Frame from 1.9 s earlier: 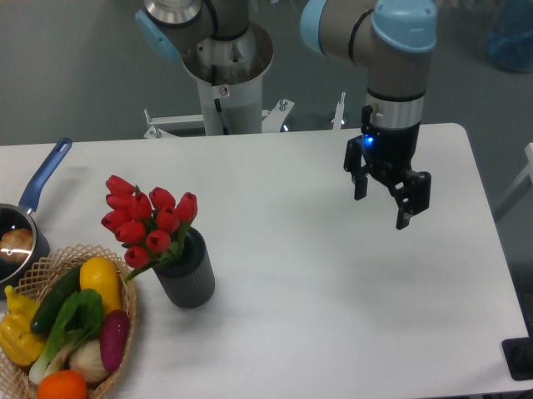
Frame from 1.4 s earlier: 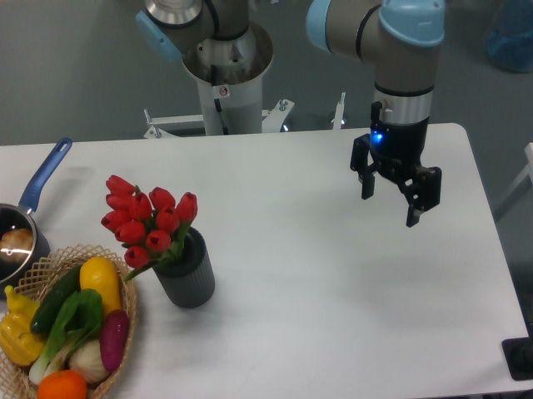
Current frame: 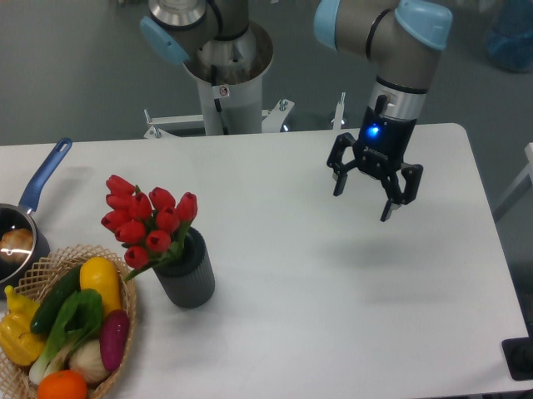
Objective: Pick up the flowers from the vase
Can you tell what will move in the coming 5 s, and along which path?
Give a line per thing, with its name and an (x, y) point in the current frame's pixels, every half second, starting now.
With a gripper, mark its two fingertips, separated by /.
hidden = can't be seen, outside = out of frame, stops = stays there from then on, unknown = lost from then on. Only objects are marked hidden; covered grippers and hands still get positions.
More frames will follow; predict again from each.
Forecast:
gripper: (384, 217)/(341, 195) (348, 220)/(305, 195) (305, 232)/(263, 202) (255, 240)/(218, 206) (219, 241)/(188, 204) (200, 246)/(172, 208) (190, 252)/(163, 212) (184, 255)/(157, 214) (180, 258)/(154, 216) (178, 260)/(151, 218) (183, 260)/(155, 218)

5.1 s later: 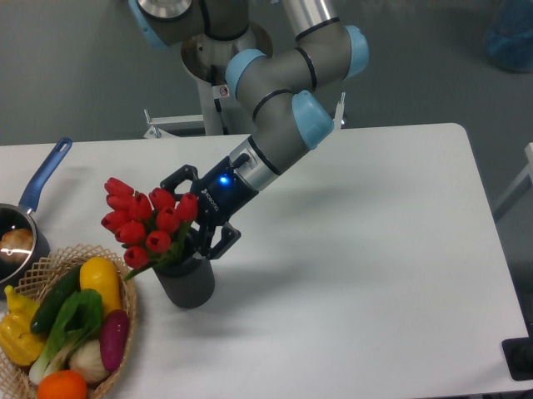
red tulip bouquet: (152, 231) (151, 237) (150, 237) (148, 234) (148, 233) (148, 223) (148, 206) (141, 188) (136, 166) (135, 138) (192, 130)
gripper: (183, 260)/(155, 218) (175, 263)/(152, 224) (173, 260)/(155, 231) (170, 256)/(158, 236) (171, 254)/(160, 236) (170, 244)/(159, 226) (168, 229)/(155, 211) (160, 215)/(146, 196) (151, 184)/(136, 165) (154, 158)/(136, 138) (209, 153)/(188, 136)

